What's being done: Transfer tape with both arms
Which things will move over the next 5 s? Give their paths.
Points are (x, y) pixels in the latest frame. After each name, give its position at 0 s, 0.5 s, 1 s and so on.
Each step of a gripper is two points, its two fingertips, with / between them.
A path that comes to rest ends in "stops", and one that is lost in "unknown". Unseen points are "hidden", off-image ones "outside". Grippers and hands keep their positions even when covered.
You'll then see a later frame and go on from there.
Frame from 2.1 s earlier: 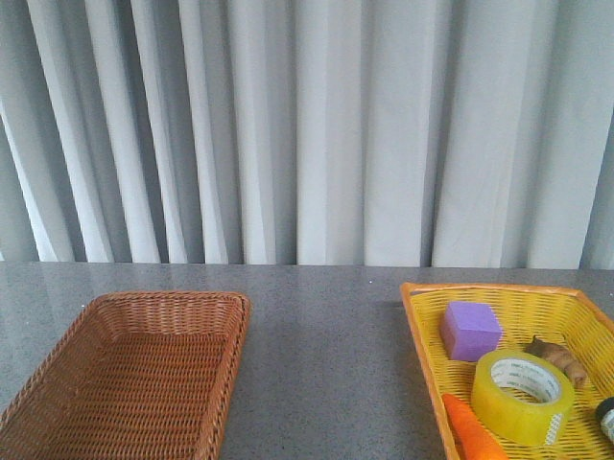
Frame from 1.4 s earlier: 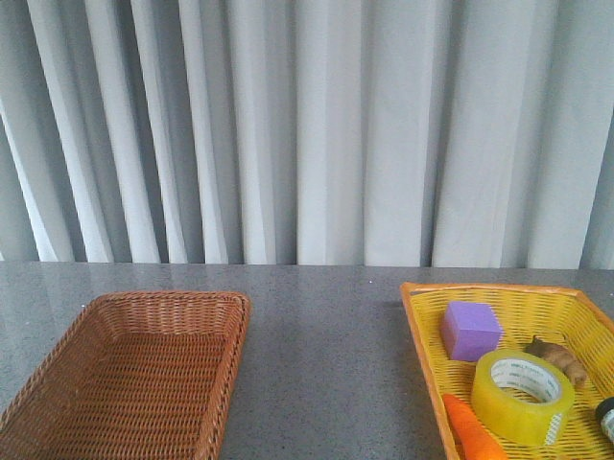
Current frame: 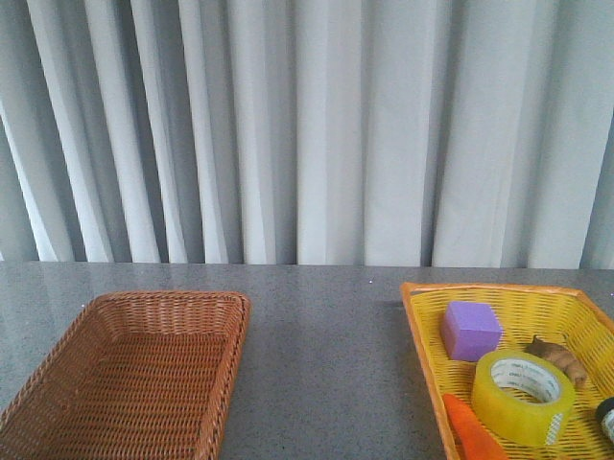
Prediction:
robot's left gripper: outside outside outside outside/(5, 306) outside/(36, 325) outside/(41, 339) outside/(40, 349) stops
robot's right gripper: outside (584, 291)/(584, 291) (590, 295)/(603, 295) (550, 309)/(610, 309) (523, 341)/(577, 343) (534, 318)/(590, 318) (565, 292)/outside (559, 341)/outside (541, 386)/(596, 389) (535, 385)/(588, 391) (548, 380)/(569, 382)

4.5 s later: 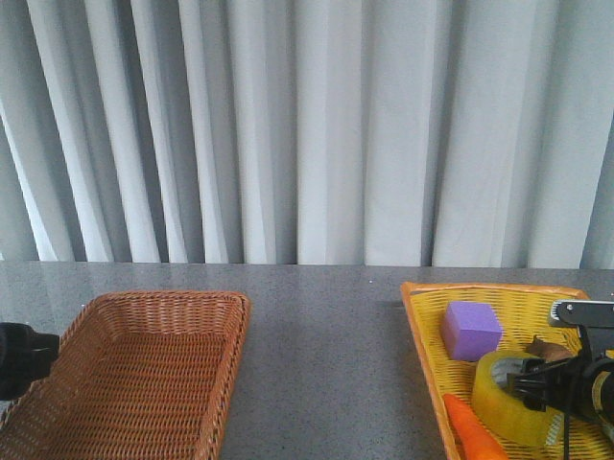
yellow tape roll: (522, 397) (521, 397) (515, 368) (516, 309) (413, 297) (327, 347) (325, 401) (329, 399) stops
robot's right gripper: (535, 386)/(588, 392) (549, 380)/(568, 382) (551, 379)/(566, 380) (552, 294)/(567, 295) (413, 252)/(425, 250) (353, 317)/(364, 313) (348, 373)/(359, 370) (343, 371)/(367, 364) (378, 262)/(411, 254) (484, 100)/(536, 78) outside

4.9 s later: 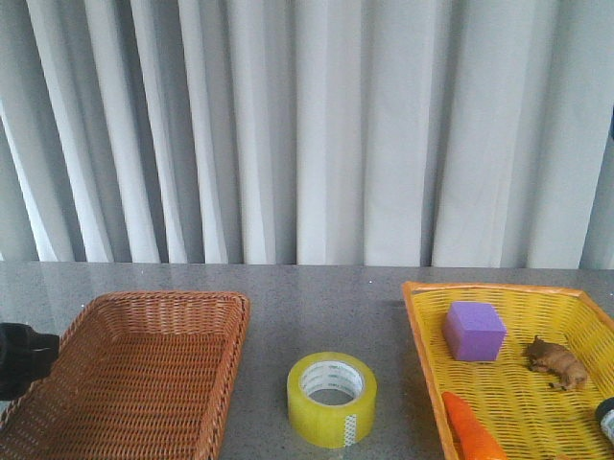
robot's left gripper: outside/(45, 351) outside/(45, 351) outside/(45, 351) outside/(45, 351) outside/(45, 350) outside/(54, 323) (169, 260)/(211, 266) (319, 277)/(353, 293) (306, 340)/(336, 357) (308, 375)/(337, 391) (316, 378)/(328, 384)

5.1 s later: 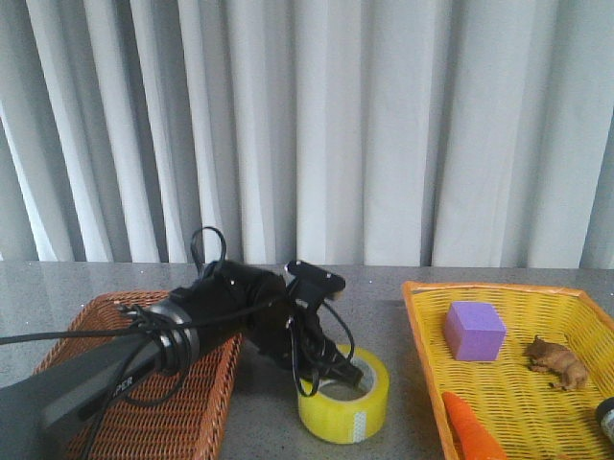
yellow tape roll: (342, 394) (313, 308) (160, 204) (152, 278) (145, 351) (140, 396) stops
robot's left gripper: (318, 368)/(331, 375) (286, 281)/(299, 287) (126, 187)/(142, 190) (93, 323)/(109, 326) (108, 375)/(122, 378) (108, 359)/(139, 365) (106, 301)/(131, 302) (50, 193)/(50, 193) outside outside outside

